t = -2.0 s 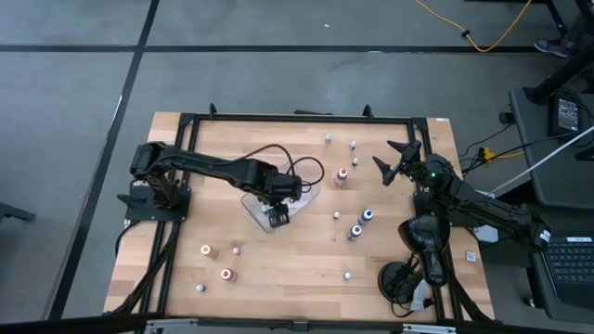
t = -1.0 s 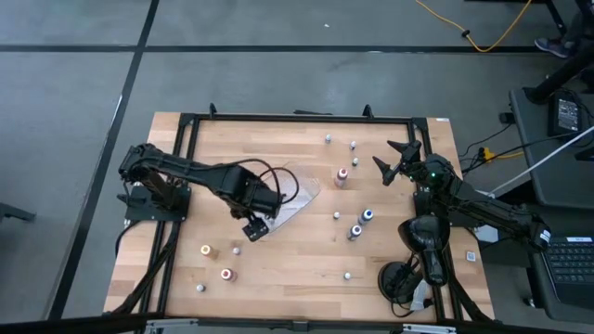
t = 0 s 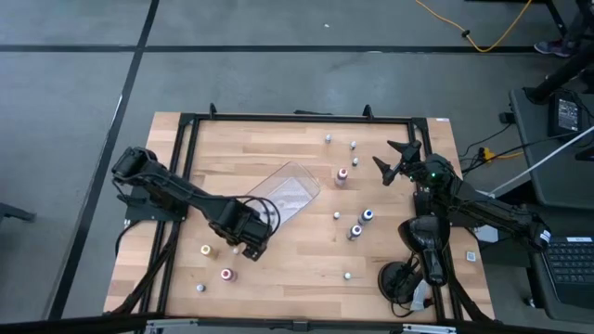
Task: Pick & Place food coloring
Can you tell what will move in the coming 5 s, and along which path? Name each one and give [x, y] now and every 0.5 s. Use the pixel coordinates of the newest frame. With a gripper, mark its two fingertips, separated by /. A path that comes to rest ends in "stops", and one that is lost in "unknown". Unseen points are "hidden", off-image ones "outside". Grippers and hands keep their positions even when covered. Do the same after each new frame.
robot's left gripper: [234, 239]/[249, 252] [232, 244]/[247, 256] [233, 246]/[247, 258] [234, 247]/[245, 257] [236, 249]/[241, 254] [237, 250]/[240, 253] [227, 236]/[230, 238] [226, 205]/[228, 208] [255, 194]/[257, 198] [265, 200]/[268, 203] [264, 208]/[267, 211]

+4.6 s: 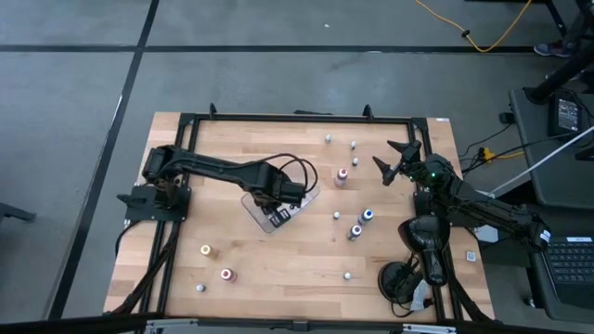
robot's left gripper: [267, 202]/[269, 205] [264, 209]/[267, 212] [263, 213]/[265, 216] [264, 216]/[267, 219] [266, 217]/[268, 220] [263, 217]/[266, 222] [263, 212]/[271, 222] [257, 204]/[268, 215] [237, 220]/[248, 233] [200, 253]/[209, 268] [190, 278]/[200, 292]

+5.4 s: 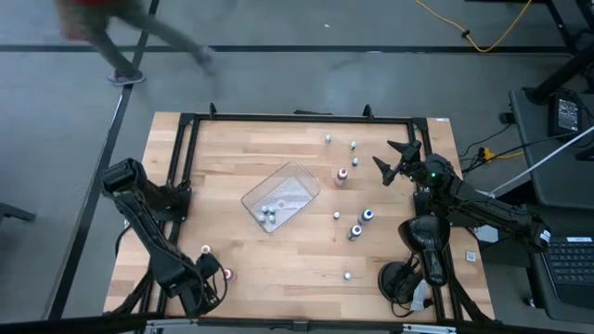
robot's left gripper: [195, 282]/[205, 295] [195, 280]/[203, 293] [197, 284]/[200, 290] [198, 287]/[200, 290] [192, 281]/[193, 285] [191, 254]/[192, 257] [227, 223]/[229, 226] [247, 199]/[249, 201] [261, 199]/[263, 201] [261, 200]/[263, 203] [259, 204]/[261, 207]

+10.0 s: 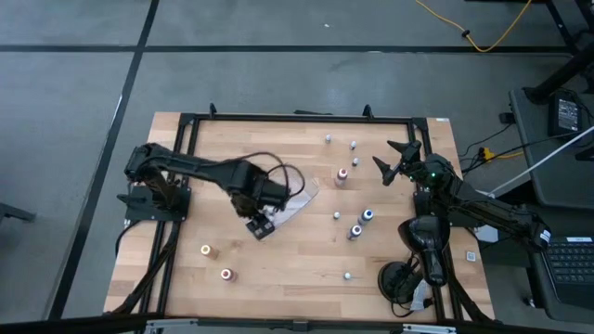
robot's left gripper: [248, 215]/[256, 226] [223, 228]/[229, 241] [210, 235]/[217, 248] [206, 240]/[213, 252] [205, 247]/[212, 258] [207, 249]/[210, 255] [206, 241]/[209, 247] [208, 224]/[212, 231] [246, 200]/[250, 205] [272, 173]/[275, 179] [286, 171]/[289, 176]

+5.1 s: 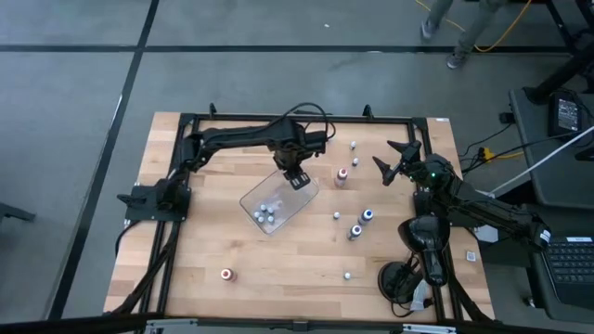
robot's left gripper: [287, 171]/[290, 176] [287, 171]/[291, 177] [286, 172]/[291, 180] [288, 162]/[294, 173] [286, 199]/[292, 215] [245, 233]/[252, 250] [224, 256]/[231, 272] [224, 264]/[232, 279] [224, 268]/[232, 283] [226, 272]/[229, 280] [222, 265]/[225, 272]

